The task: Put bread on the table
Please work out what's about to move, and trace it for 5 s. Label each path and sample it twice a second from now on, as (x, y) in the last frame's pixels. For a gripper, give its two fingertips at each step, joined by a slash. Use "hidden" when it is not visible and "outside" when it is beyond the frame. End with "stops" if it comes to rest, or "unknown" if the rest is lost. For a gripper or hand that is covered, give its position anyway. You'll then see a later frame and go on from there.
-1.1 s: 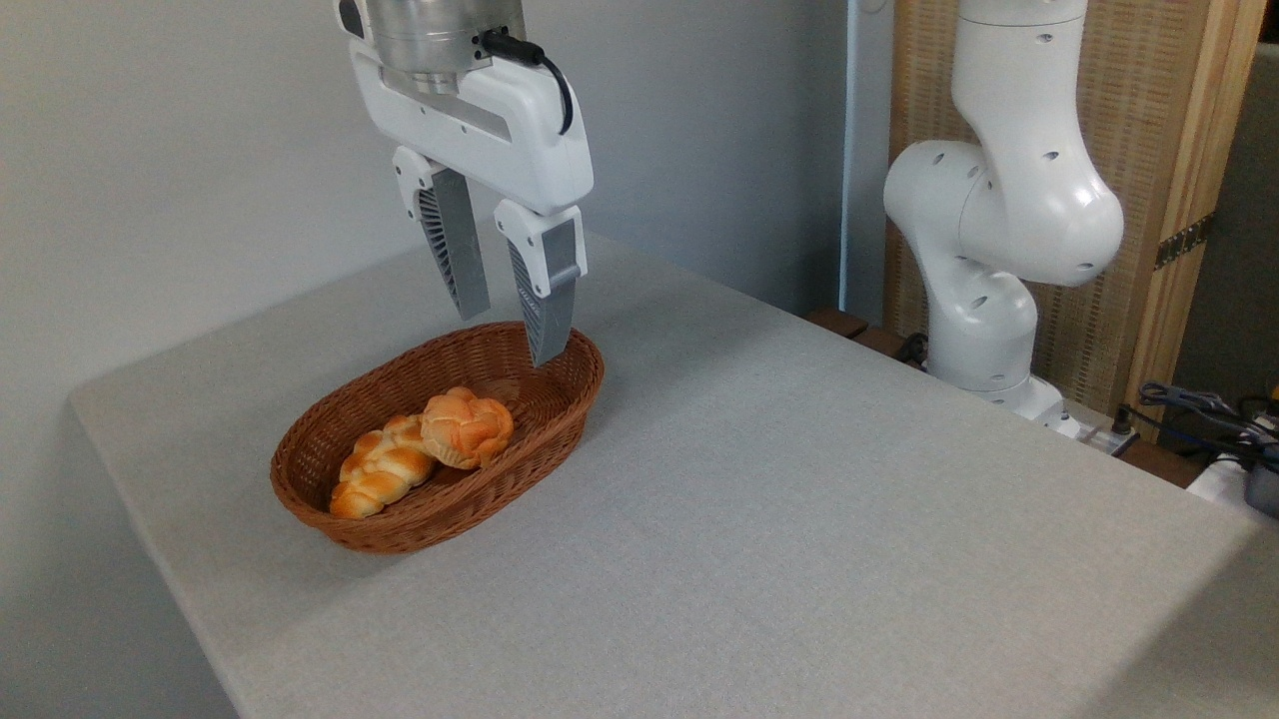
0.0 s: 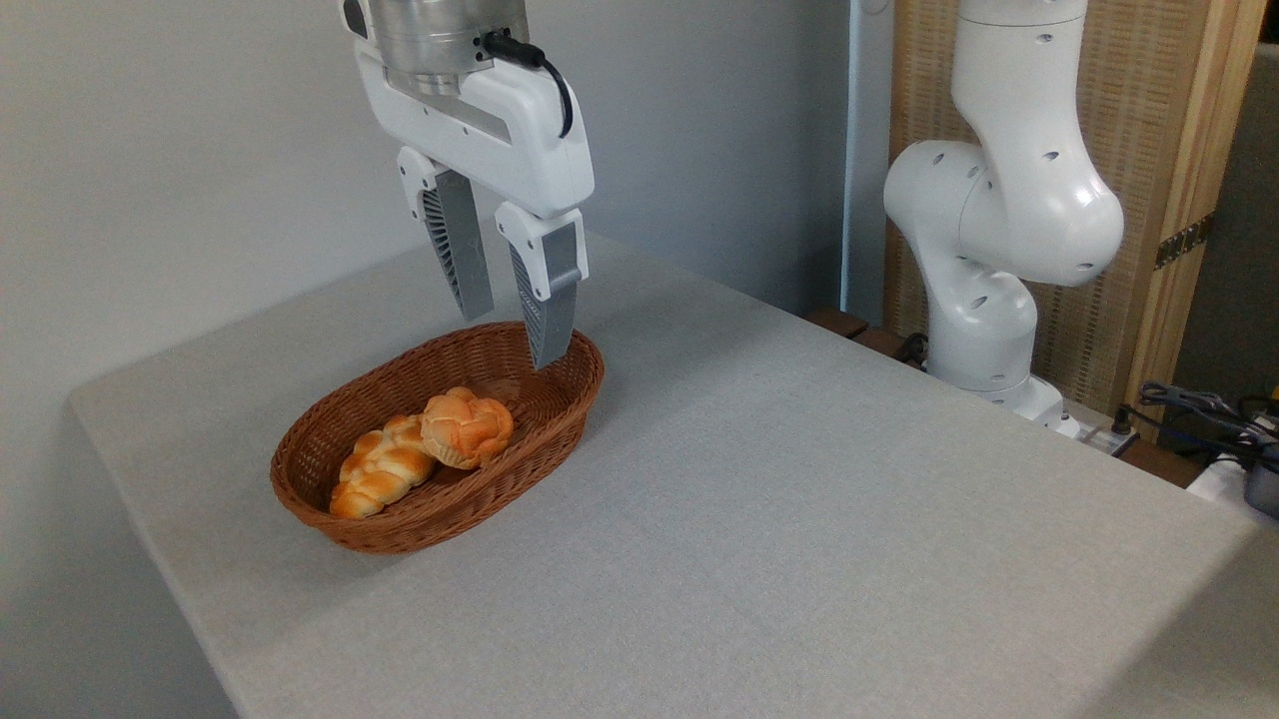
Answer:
round orange bread roll: (466, 427) (466, 427) (466, 427) (465, 429) (464, 437) (464, 433) (464, 409) (464, 385) (540, 479) (534, 570) (534, 581)
white gripper with gray fingers: (478, 318)/(548, 365) (474, 311)/(539, 360) (435, 330)/(485, 377) (439, 374)/(473, 420) (446, 401)/(471, 445) (450, 404)/(468, 437) (449, 377)/(468, 407) (448, 350)/(468, 377) (514, 439)/(542, 469) (508, 528)/(538, 562) (503, 536)/(543, 575)

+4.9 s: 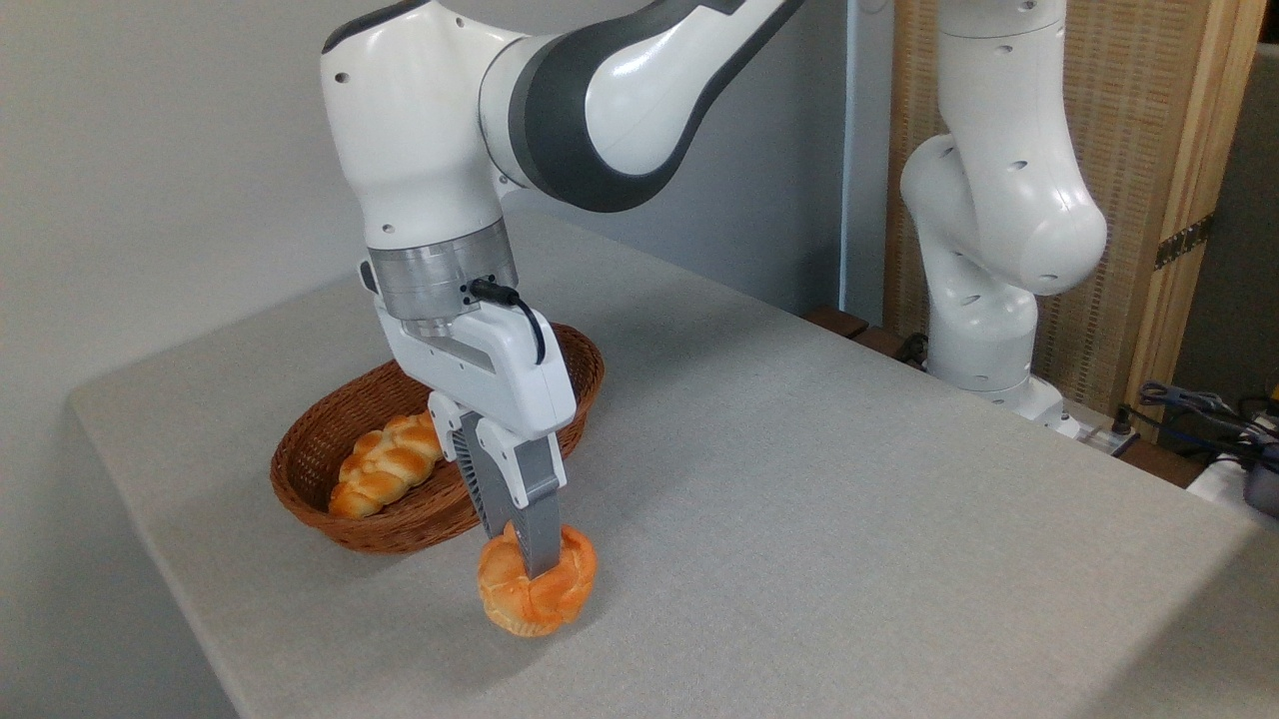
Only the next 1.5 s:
white gripper with gray fingers: (508, 537)/(542, 575) (484, 531)/(548, 573) (480, 456)/(548, 497) (477, 380)/(548, 422)

